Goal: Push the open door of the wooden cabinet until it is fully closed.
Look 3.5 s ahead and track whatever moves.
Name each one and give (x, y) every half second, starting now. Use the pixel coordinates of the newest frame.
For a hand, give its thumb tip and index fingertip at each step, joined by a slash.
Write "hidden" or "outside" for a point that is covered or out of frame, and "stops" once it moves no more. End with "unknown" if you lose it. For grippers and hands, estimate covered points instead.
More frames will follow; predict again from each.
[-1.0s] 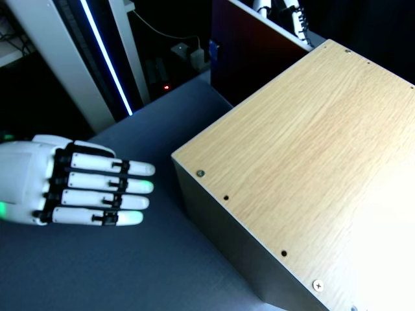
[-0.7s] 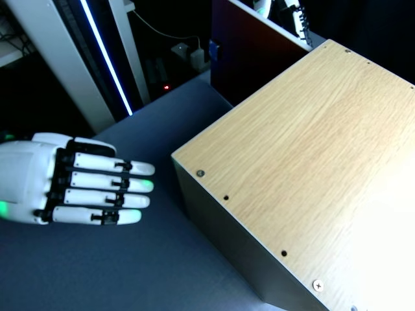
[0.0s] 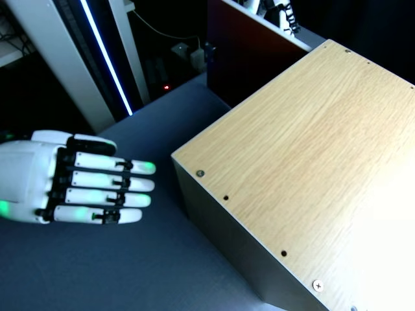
reddish-brown cabinet door: (251, 65) (237, 73) (226, 86) (226, 102) (233, 128) hidden hidden hidden
left robot hand: (115, 146)/(155, 168) (115, 149)/(154, 170) (114, 148)/(154, 169) (115, 148)/(155, 169) (115, 150)/(155, 170) (115, 150)/(154, 170) (112, 145)/(152, 162) (110, 144)/(150, 158)
right robot hand: (248, 16)/(285, 47) (235, 24)/(269, 55) (224, 37)/(257, 67) (229, 51)/(260, 79) (231, 61)/(261, 88) (228, 63)/(254, 94) (239, 27)/(278, 71) (266, 22)/(315, 54)

